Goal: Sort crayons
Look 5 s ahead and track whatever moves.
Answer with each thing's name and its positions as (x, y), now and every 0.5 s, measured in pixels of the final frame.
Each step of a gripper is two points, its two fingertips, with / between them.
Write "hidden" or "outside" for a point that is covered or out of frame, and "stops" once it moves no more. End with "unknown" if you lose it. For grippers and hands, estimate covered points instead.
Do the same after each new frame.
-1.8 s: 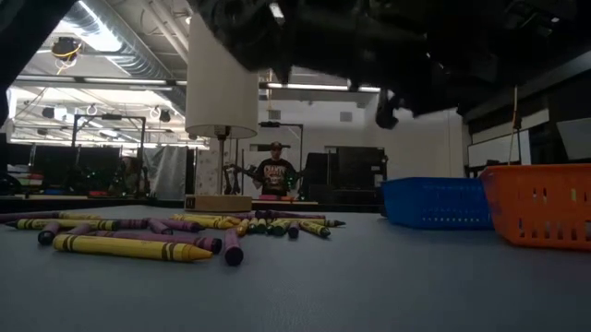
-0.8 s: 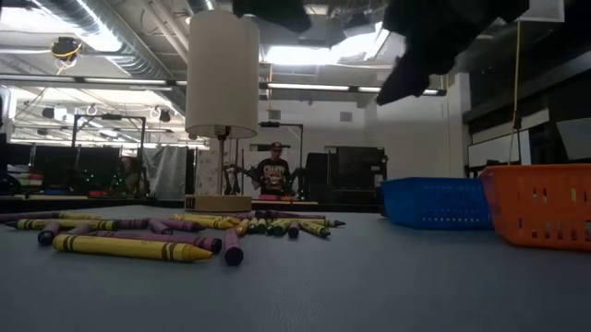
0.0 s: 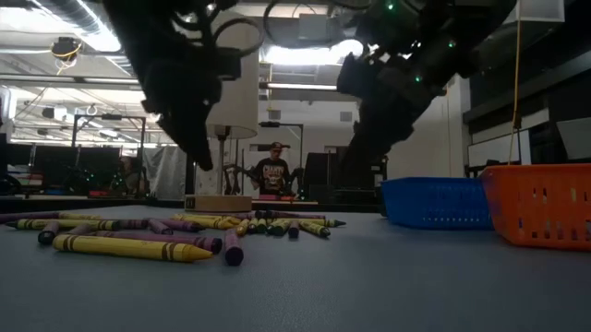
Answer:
green crayon: (309, 223) (309, 223) (309, 223) (309, 223) (309, 223) (305, 219) (305, 196) (331, 170) (373, 167) (414, 163) (441, 170)
robot's left gripper: (205, 166)/(207, 168) (198, 137)/(200, 135) (198, 138)/(201, 136) (200, 137)/(202, 135) (200, 137)/(202, 135) (200, 137)/(202, 134) (208, 131)/(210, 128) (208, 131)/(211, 128) (211, 129)/(214, 125) (206, 133)/(208, 129) (216, 179)/(213, 177)
robot's right gripper: (340, 164)/(339, 169) (324, 181)/(322, 183) (320, 222)/(320, 218) (319, 222)/(319, 218) (319, 221)/(319, 220) (311, 214)/(311, 213) (323, 185)/(323, 185) (349, 131)/(348, 132) (428, 114)/(426, 114) (460, 148)/(458, 147) (462, 150)/(459, 149)

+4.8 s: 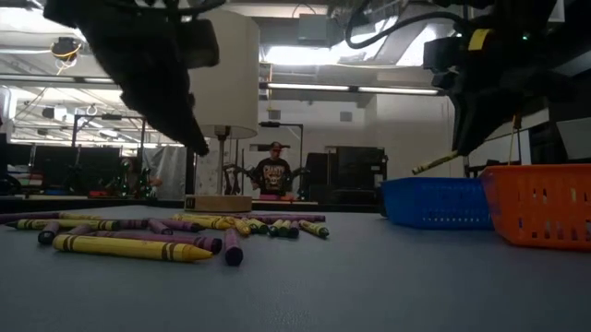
green crayon: (440, 161) (443, 182) (446, 203) (449, 219) stops
yellow crayon: (207, 221) (207, 221) (207, 221) (207, 221) (207, 221) (207, 221) (207, 220) (210, 214) (252, 172) (326, 107) (366, 103)
robot's left gripper: (206, 159)/(204, 156) (216, 208)/(211, 209) (218, 216)/(213, 218) (213, 222)/(208, 224) (205, 227)/(196, 230) (206, 228)/(197, 229) (204, 228)/(200, 229) (208, 226)/(207, 226) (270, 170)/(270, 170) (346, 86)/(346, 86) (374, 102)/(374, 102)
robot's right gripper: (462, 150)/(460, 149) (457, 149)/(451, 147) (453, 148)/(444, 144) (453, 148)/(444, 144) (453, 148)/(444, 144) (453, 148)/(444, 144) (453, 148)/(444, 144) (454, 116)/(447, 115) (475, 101)/(466, 101) (463, 91)/(456, 92) (440, 64)/(434, 69)

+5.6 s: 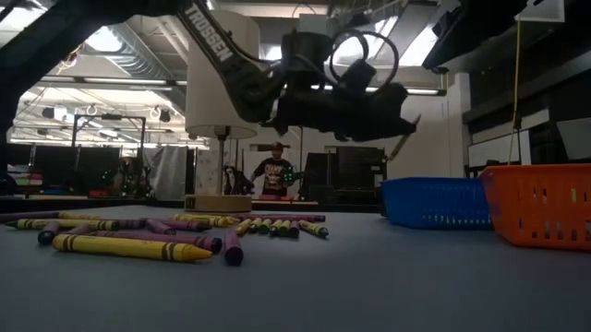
yellow crayon: (404, 137) (400, 154) (398, 156) (407, 151) (413, 157) hidden hidden hidden hidden hidden hidden
robot's left gripper: (413, 127)/(414, 127) (409, 144)/(410, 144) (408, 143)/(408, 143) (415, 138)/(416, 138) (421, 146)/(422, 146) (414, 151)/(424, 150) (398, 128)/(405, 126) (354, 56)/(357, 52) (285, 53)/(288, 46) (268, 81)/(271, 74) (269, 79)/(272, 71)
robot's right gripper: (436, 55)/(429, 61) (436, 55)/(429, 61) (436, 55)/(429, 61) (436, 55)/(429, 61) (436, 56)/(429, 62) (437, 56)/(429, 62) (433, 51)/(426, 58) (400, 50)/(396, 58) (349, 92)/(348, 96) (310, 160)/(311, 159) (309, 199)/(310, 196)

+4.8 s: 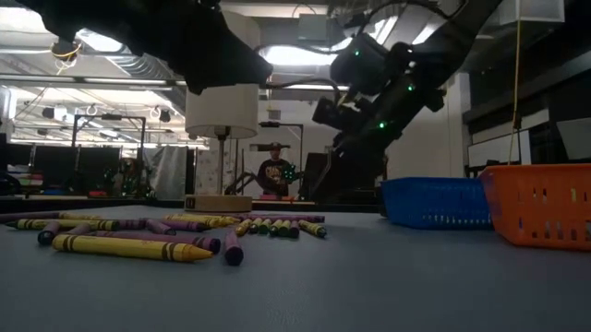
purple crayon: (284, 215) (287, 215) (289, 215) (291, 216) (295, 217) (298, 210) (321, 171) (372, 103) (483, 117) (549, 125) hidden
purple crayon: (291, 218) (295, 218) (300, 219) (304, 219) (312, 221) stops
robot's right gripper: (312, 195)/(313, 192) (307, 203)/(308, 200) (304, 212)/(305, 208) (309, 216)/(310, 212) (312, 216)/(312, 216) (313, 203)/(313, 203) (336, 158)/(336, 158) (397, 90)/(396, 91) (545, 85)/(543, 87) outside outside

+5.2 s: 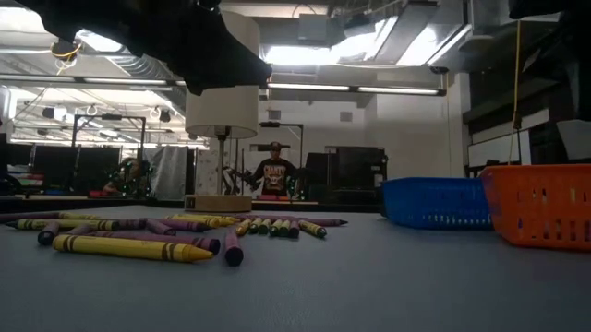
purple crayon: (312, 221) (312, 221) (312, 221) (312, 221) (312, 221) (312, 221) (312, 221) (311, 221) (312, 211) (314, 195) (334, 168)
robot's left gripper: (269, 81)/(271, 74) (269, 81)/(271, 74) (269, 81)/(271, 74) (269, 81)/(271, 74) (267, 86)/(268, 79) (266, 89)/(267, 82) (265, 89)/(267, 83) (265, 89)/(267, 83) (265, 89)/(267, 83) (252, 73)/(249, 62) (226, 98)/(220, 89)
robot's right gripper: outside (589, 96)/(569, 105) (490, 72)/(476, 79) (383, 70)/(378, 73) (337, 113)/(334, 114) (324, 188)/(321, 184) (321, 212)/(318, 208) (325, 218)/(321, 215) (324, 227)/(322, 225) (319, 206)/(318, 206) (348, 152)/(347, 153)

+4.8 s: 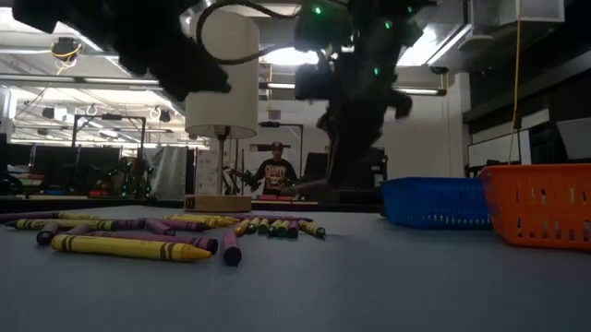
purple crayon: (316, 184) (362, 144) (417, 82) (522, 106) hidden hidden hidden hidden hidden hidden hidden
yellow crayon: (198, 219) (198, 219) (198, 219) (198, 219) (198, 219) (198, 219) (198, 219) (198, 219) (202, 215) (221, 195) (240, 175)
robot's left gripper: (230, 91)/(224, 81) (227, 98)/(220, 89) (226, 99)/(220, 89) (228, 100)/(222, 92) (229, 101)/(224, 93) (214, 126)/(209, 119) (210, 153)/(204, 151) (199, 198)/(191, 199) (189, 226)/(181, 229) (185, 228)/(182, 229) (212, 210)/(211, 210)
robot's right gripper: (332, 175)/(332, 175) (379, 132)/(378, 133) (441, 71)/(440, 72) (567, 75)/(564, 77) outside outside outside outside outside outside outside/(588, 79)

